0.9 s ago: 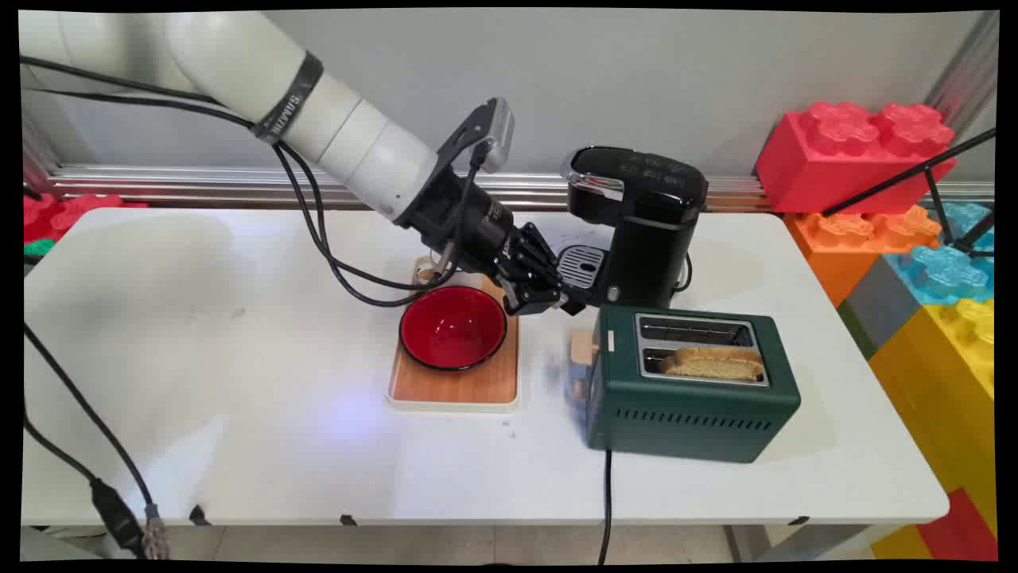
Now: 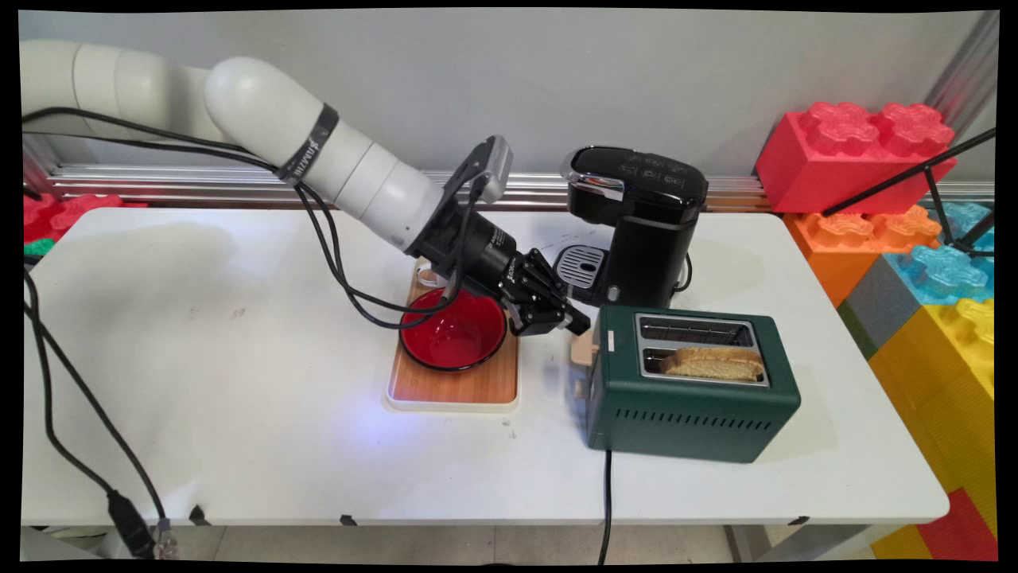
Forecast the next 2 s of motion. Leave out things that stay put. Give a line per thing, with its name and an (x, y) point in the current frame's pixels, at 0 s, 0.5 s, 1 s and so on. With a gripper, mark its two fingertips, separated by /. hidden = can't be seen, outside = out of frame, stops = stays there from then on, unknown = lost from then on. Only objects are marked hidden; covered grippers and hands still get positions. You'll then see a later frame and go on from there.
robot gripper: (581, 331)/(585, 325) (582, 338)/(587, 332) (584, 345)/(589, 339) (582, 354)/(587, 348) (577, 361)/(582, 355)

